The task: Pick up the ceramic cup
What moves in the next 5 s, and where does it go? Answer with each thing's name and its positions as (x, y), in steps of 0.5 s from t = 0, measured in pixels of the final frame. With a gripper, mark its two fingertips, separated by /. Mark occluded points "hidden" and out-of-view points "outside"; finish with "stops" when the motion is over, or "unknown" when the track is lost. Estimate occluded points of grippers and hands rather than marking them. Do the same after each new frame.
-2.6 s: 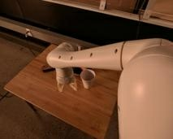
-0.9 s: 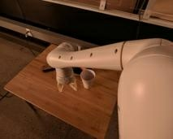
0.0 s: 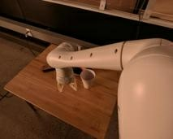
white cup: (88, 78) (88, 78) (88, 78) (88, 78) (88, 78) (88, 78) (88, 78) (88, 78) (88, 78) (88, 77) (83, 73)
robot's right gripper: (60, 91)/(77, 89) (60, 91)/(77, 89) (64, 87)/(80, 83) (69, 82)/(85, 77) (71, 80)/(85, 75) (73, 82)/(87, 77) (74, 84)/(88, 79) (79, 83)/(85, 81) (81, 81)/(82, 81) (82, 78)/(83, 78) (77, 74)/(78, 74)

